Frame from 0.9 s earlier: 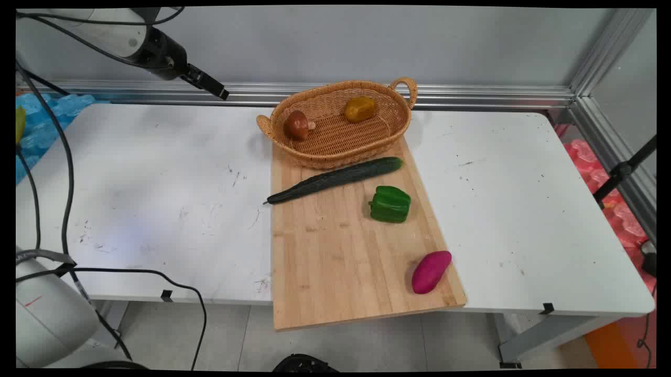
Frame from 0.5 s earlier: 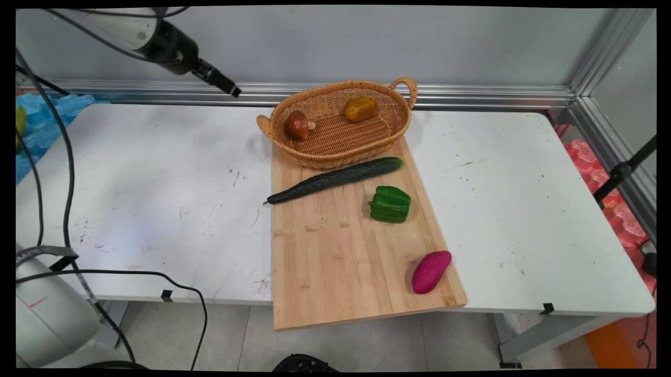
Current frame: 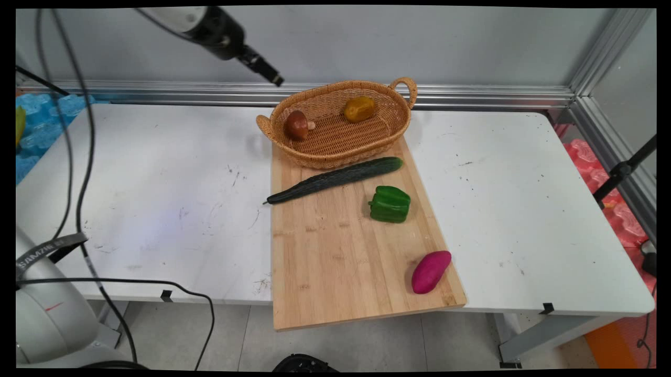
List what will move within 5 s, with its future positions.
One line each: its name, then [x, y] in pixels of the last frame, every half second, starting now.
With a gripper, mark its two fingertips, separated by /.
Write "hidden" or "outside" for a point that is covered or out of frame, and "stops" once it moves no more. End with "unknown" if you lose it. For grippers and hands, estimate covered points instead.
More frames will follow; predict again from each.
yellow-brown potato: [360, 109] [360, 109] [360, 109] [360, 109] [360, 109] [360, 110] [360, 112] [362, 100] [356, 89] [338, 115] [319, 147]
black robot gripper: [279, 84]/[282, 80] [324, 86]/[327, 82] [353, 95]/[356, 90] [368, 103]/[370, 96] [375, 110]/[374, 100] [370, 115]/[370, 103] [369, 117]/[368, 106] [370, 108]/[369, 95] [363, 99]/[359, 85] [339, 127]/[339, 106] [313, 160]/[319, 131]

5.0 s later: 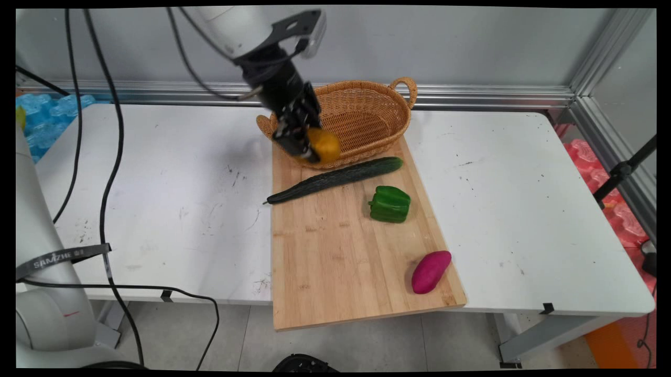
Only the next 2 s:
yellow-brown potato: [319, 147] [315, 198] [326, 241] [348, 257] [370, 273]
black robot gripper: [313, 160]/[319, 131] [307, 213]/[318, 181] [317, 257]/[330, 224] [340, 274]/[355, 240] [363, 291]/[380, 257]

